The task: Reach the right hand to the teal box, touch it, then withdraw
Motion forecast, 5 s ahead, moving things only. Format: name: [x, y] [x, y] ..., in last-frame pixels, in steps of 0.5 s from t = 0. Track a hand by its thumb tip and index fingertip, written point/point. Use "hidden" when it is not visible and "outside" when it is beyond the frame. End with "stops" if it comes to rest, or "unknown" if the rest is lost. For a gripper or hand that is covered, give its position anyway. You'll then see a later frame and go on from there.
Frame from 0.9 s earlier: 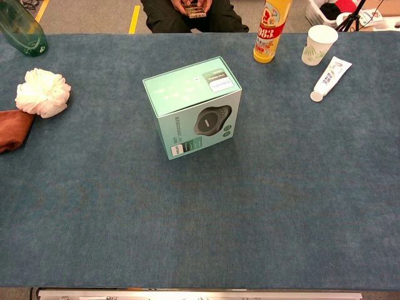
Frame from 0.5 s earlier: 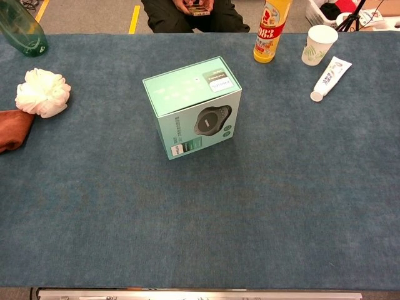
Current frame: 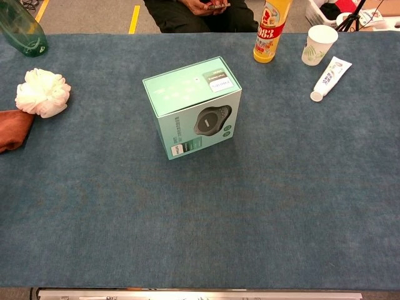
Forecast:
right robot hand: outside outside outside [305, 137]/[268, 70] [261, 170]/[217, 115] [238, 178]/[197, 130] [237, 177]/[197, 130] [230, 174]/[193, 128] [229, 175]/[191, 128] [224, 176]/[186, 129] [269, 163]/[231, 106]

